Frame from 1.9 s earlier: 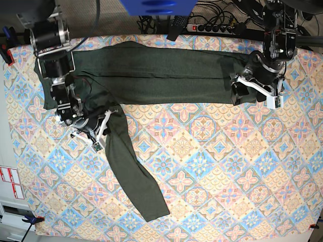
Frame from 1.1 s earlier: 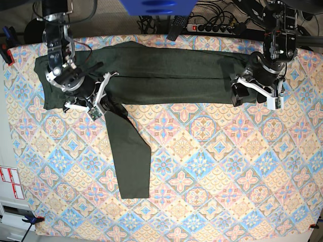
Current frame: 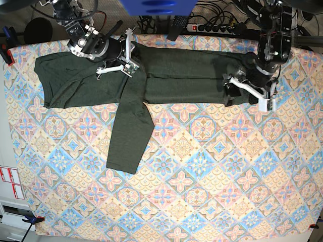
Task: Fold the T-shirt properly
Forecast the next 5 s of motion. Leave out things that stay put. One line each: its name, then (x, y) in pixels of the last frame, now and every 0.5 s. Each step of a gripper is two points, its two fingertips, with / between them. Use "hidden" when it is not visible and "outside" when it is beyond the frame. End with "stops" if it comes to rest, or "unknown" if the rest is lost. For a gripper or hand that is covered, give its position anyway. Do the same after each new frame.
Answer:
dark green long-sleeved T-shirt: (141, 86) (141, 86) (141, 86) (141, 86) (141, 86) (141, 85) (144, 82) (146, 78) stops
robot's left gripper: (246, 99)/(224, 100) (211, 127)/(190, 124) (175, 136)/(154, 133) (154, 139)/(137, 138) (142, 131)/(128, 128) (135, 125)/(134, 125) (168, 117)/(167, 117) (190, 86)/(189, 85) (197, 66)/(190, 65) (208, 95)/(187, 95) (213, 108)/(194, 111)
robot's right gripper: (135, 54)/(131, 59) (111, 71)/(105, 76) (109, 74)/(103, 79) stops

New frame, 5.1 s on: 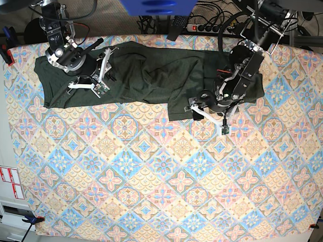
dark green long-sleeved T-shirt: (146, 78) (146, 78) (146, 78) (145, 77) (145, 77) (145, 77) (145, 77) (144, 77) (146, 77) (159, 79) (174, 81)
robot's left gripper: (214, 110)/(195, 113) (189, 108)/(180, 109) (194, 105)/(193, 106) (241, 89)/(240, 89) (248, 79)/(244, 81) (272, 81)/(257, 86) (261, 80)/(246, 82) (251, 74)/(235, 75) (229, 76)/(226, 76) (268, 86)/(265, 87) (258, 95)/(255, 95)

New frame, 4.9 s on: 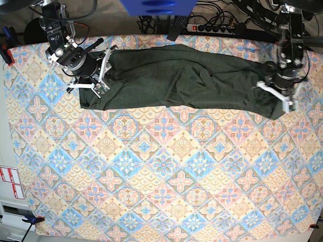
dark green long-sleeved T-shirt: (177, 81) (160, 79) (157, 79) stops
robot's left gripper: (273, 95)/(270, 96) (220, 85)/(217, 84) (197, 80)/(194, 80) (205, 88)/(188, 85) (240, 94)/(223, 93) (247, 91)/(231, 91) (245, 90)/(229, 90) (245, 89)/(229, 90) (245, 89)/(229, 89) (238, 87)/(222, 87) (239, 87)/(223, 87)
robot's right gripper: (110, 75)/(104, 81) (110, 76)/(103, 81) (110, 76)/(103, 81) (110, 76)/(104, 81) (93, 86)/(84, 92) (89, 93)/(79, 98) (95, 94)/(85, 97) (97, 93)/(87, 94) (97, 86)/(87, 87) (93, 80)/(76, 82) (95, 81)/(78, 82)

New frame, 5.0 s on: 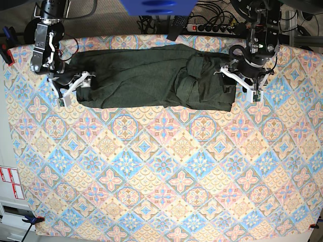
dark green long-sleeved T-shirt: (155, 79) (157, 79) (158, 81) (154, 83) (147, 87) (161, 85) (175, 84) (178, 84) (181, 84) stops
robot's left gripper: (239, 87)/(223, 87) (240, 88)/(223, 88) (241, 89)/(225, 89) (269, 92)/(254, 96) (276, 92)/(262, 98) (276, 92)/(262, 98) (276, 89)/(262, 95) (282, 87)/(269, 93) (284, 86)/(271, 93) (283, 86)/(270, 92) (278, 87)/(265, 93)
robot's right gripper: (97, 81)/(80, 82) (111, 79)/(95, 80) (117, 76)/(106, 78) (97, 92)/(96, 92) (88, 102)/(87, 101) (125, 94)/(124, 95) (166, 84)/(165, 85) (192, 94)/(191, 96) (199, 90)/(198, 92) (200, 97)/(199, 99) (199, 102)/(194, 111)

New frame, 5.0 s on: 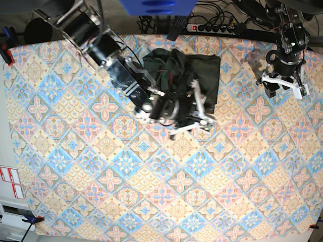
robot's left gripper: (279, 87)/(265, 93) (272, 88)/(258, 93) (272, 88)/(258, 93) (271, 83)/(257, 88) (242, 75)/(226, 75) (209, 74)/(193, 71) (216, 72)/(202, 70) (233, 75)/(226, 75) (240, 63)/(233, 64) (233, 61)/(226, 61) (227, 57)/(219, 57)
robot's right gripper: (203, 103)/(198, 111) (155, 85)/(150, 93) (173, 65)/(171, 70) (194, 80)/(193, 85) (177, 110)/(174, 115) (145, 105)/(141, 110) (145, 103)/(141, 108) (146, 103)/(142, 107) (173, 96)/(170, 101) (183, 91)/(181, 96) (204, 100)/(202, 105)

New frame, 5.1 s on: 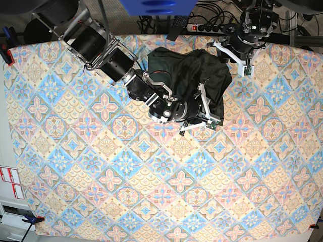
dark green long-sleeved T-shirt: (188, 84) (188, 84) (187, 84) (183, 87) (178, 88) (172, 86) (173, 86) (172, 85) (170, 86) (129, 100) (94, 111)
robot's left gripper: (227, 57)/(219, 57) (208, 51)/(201, 49) (208, 57)/(207, 57) (211, 68)/(211, 68) (215, 96)/(214, 96) (206, 114)/(206, 114) (262, 98)/(262, 98) (260, 89)/(259, 89) (260, 89)/(260, 89) (260, 92)/(259, 92) (255, 92)/(255, 92)
robot's right gripper: (208, 102)/(205, 107) (213, 128)/(210, 133) (180, 113)/(180, 113) (159, 104)/(158, 104) (139, 82)/(138, 83) (126, 82)/(125, 82) (167, 74)/(167, 75) (197, 79)/(197, 80) (191, 74)/(191, 75) (147, 95)/(147, 96) (116, 111)/(115, 112)

